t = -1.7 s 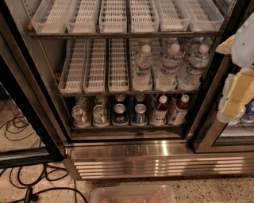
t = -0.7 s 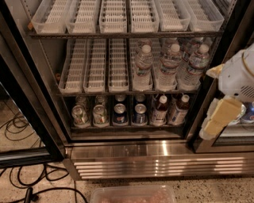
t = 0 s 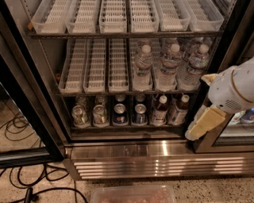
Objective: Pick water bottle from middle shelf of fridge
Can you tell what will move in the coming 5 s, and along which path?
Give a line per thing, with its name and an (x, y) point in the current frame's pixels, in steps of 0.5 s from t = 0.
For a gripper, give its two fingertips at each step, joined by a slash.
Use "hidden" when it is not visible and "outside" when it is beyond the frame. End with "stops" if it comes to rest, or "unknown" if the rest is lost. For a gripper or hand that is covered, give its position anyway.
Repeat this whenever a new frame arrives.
robot gripper: (188, 138)/(202, 78) (187, 138)/(204, 80) (179, 134)/(203, 84) (170, 126)/(199, 88) (166, 115)/(190, 90) (163, 111)/(185, 91) (158, 118)/(194, 85) (158, 113)/(186, 90) (154, 107)/(179, 89) (150, 100)/(176, 84) (149, 97)/(174, 82)

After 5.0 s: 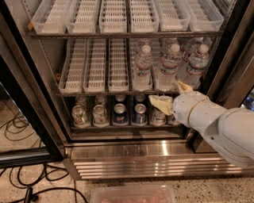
robot gripper: (149, 97)/(174, 82) (148, 92)/(173, 77) (148, 89)/(174, 73) (149, 85)/(176, 70) (150, 82)/(178, 67) (149, 81)/(180, 66) (149, 79)/(181, 64) (150, 76)/(181, 63) (153, 73)/(179, 63) (155, 71)/(178, 64) (155, 71)/(177, 64)

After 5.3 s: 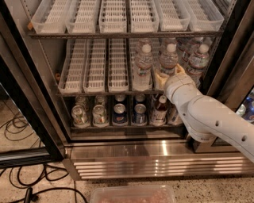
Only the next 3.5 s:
clear water bottle: (167, 67) (171, 65) (175, 64) (178, 65) (187, 69) (186, 71) (185, 73) (196, 58)
clear water bottle: (165, 56) (165, 56) (166, 58) (167, 61) (169, 69) stops
robot gripper: (155, 71)/(177, 64) (159, 67)/(181, 62) (162, 67)/(185, 61) (164, 68)/(189, 61) (172, 72)/(200, 66) (172, 74)/(199, 67) (171, 78)/(198, 70) (181, 64)/(210, 55)

